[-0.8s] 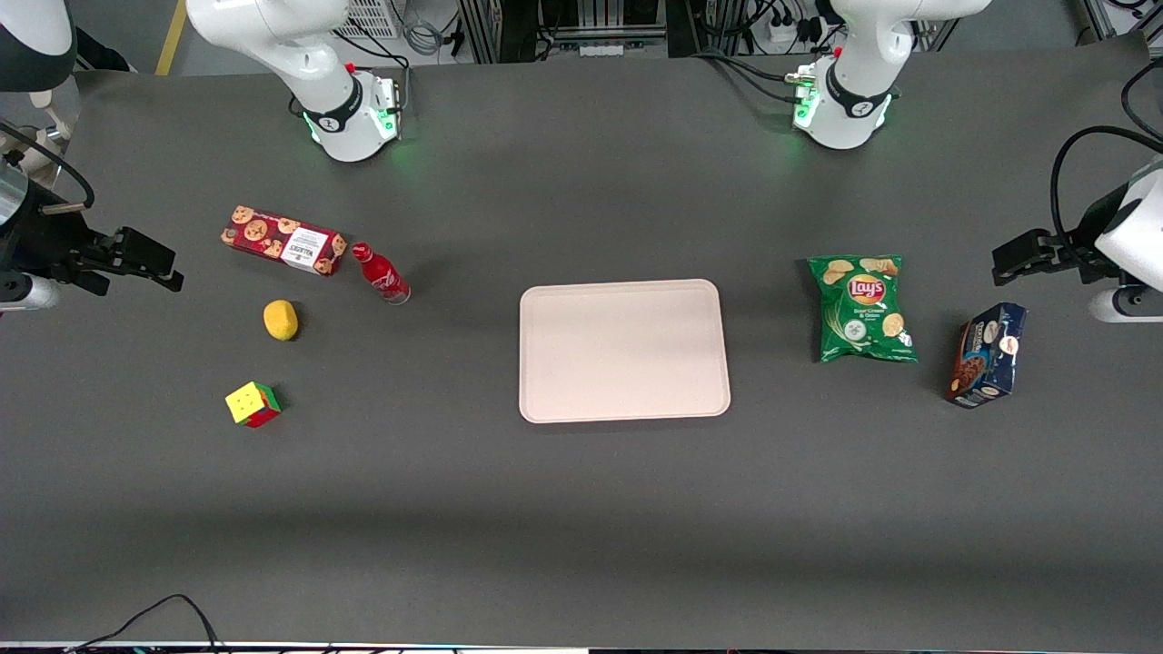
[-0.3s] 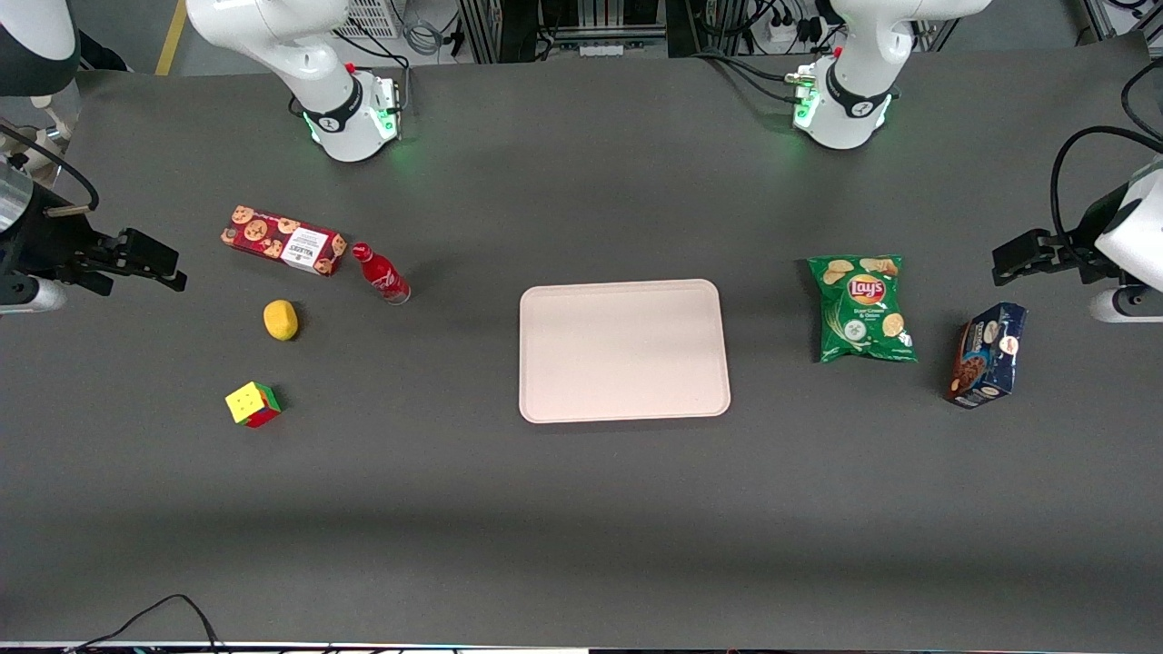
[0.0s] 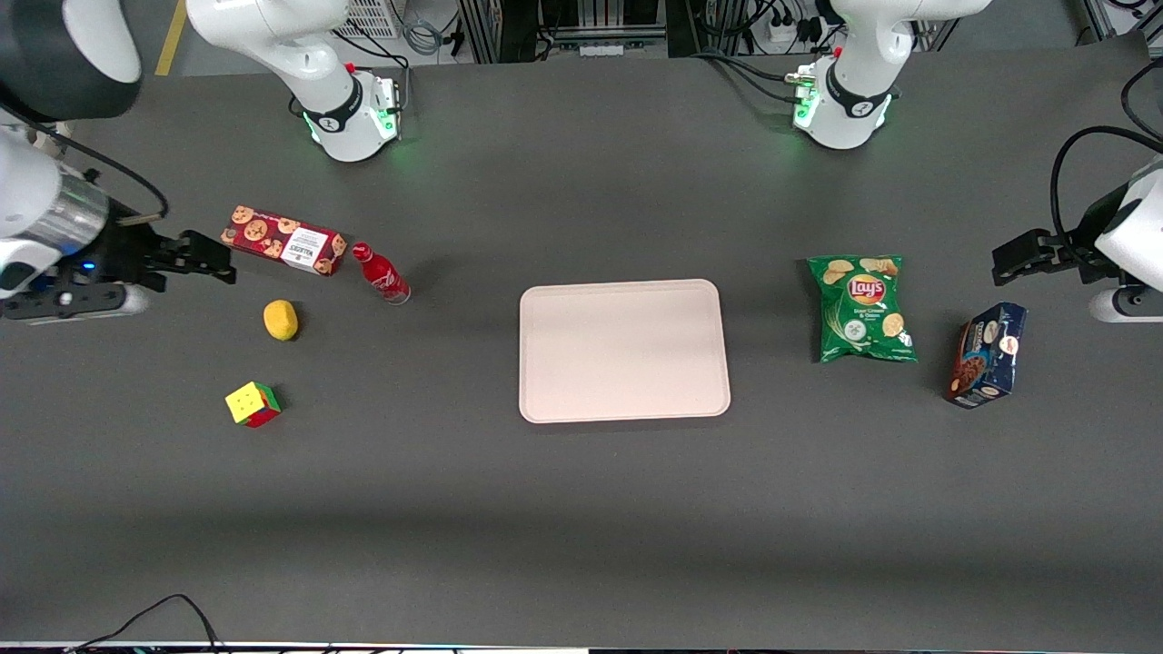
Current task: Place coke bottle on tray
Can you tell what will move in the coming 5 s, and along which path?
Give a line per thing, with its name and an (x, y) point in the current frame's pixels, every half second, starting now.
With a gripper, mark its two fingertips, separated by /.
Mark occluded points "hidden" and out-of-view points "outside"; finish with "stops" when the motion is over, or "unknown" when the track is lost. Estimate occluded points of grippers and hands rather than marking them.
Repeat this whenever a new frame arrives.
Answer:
red coke bottle: (380, 273) (380, 273) (380, 273) (380, 273) (380, 273) (379, 272) (376, 268) (372, 264) (364, 259) (418, 273) (509, 308)
gripper: (168, 286)/(232, 278) (284, 260)/(340, 252) (323, 263)/(374, 256) (343, 259)/(392, 251) (347, 261)/(395, 254) (361, 262)/(386, 259) (364, 262)/(381, 260) (344, 248)/(363, 246) (303, 221)/(326, 218) (390, 249)/(414, 246) (489, 289)/(512, 287)

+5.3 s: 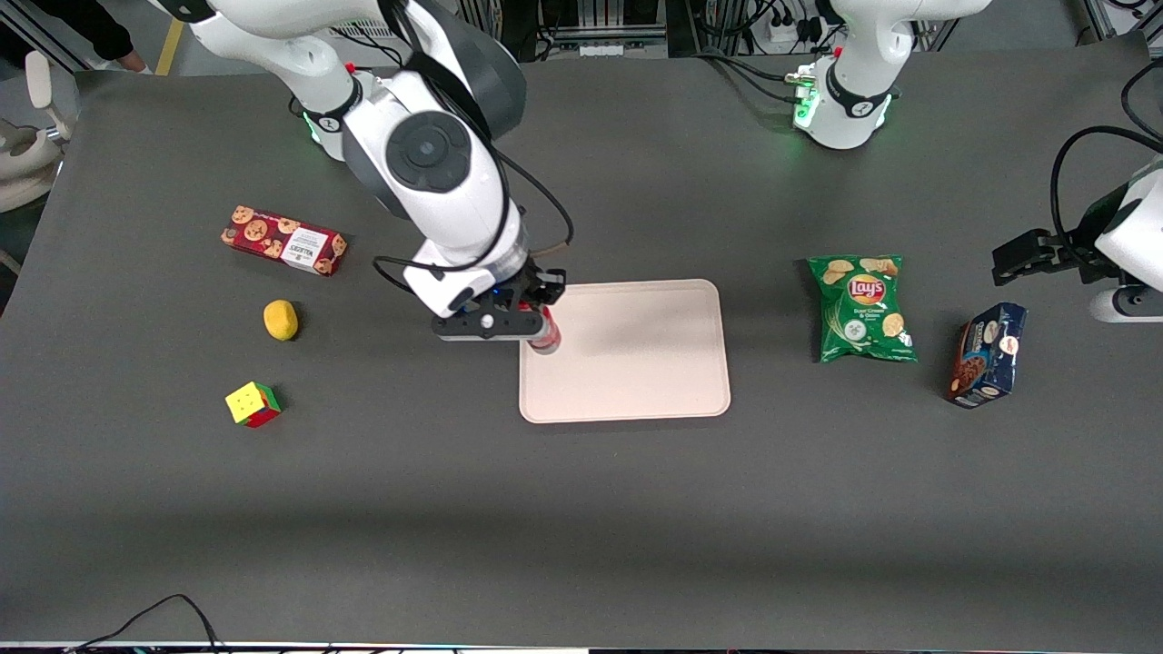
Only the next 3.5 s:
gripper: (519, 309)/(541, 309) (536, 325)/(555, 324) (533, 326)/(552, 325) (533, 331)/(556, 330) (504, 339)/(559, 340) (345, 338)/(407, 343) (145, 316)/(207, 317) (115, 297)/(177, 297)

